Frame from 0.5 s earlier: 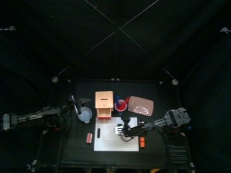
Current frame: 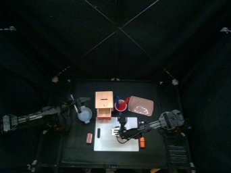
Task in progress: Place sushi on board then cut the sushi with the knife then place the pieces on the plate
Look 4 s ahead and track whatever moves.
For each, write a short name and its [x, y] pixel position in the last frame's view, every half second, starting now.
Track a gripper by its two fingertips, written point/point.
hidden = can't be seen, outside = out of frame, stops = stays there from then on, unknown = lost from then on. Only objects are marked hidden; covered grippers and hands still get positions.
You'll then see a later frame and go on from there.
robot's left gripper: [90, 100]/[90, 100] [90, 100]/[90, 100] [89, 98]/[89, 98] [89, 97]/[89, 97] [89, 98]/[89, 98] [89, 97]/[89, 97] stops
robot's right gripper: [114, 130]/[121, 130] [114, 128]/[122, 126] [127, 121]/[132, 115] [132, 110]/[136, 104] [130, 104]/[133, 98] [125, 100]/[129, 95] [125, 101]/[129, 96] [125, 101]/[129, 97] [125, 102]/[127, 100]

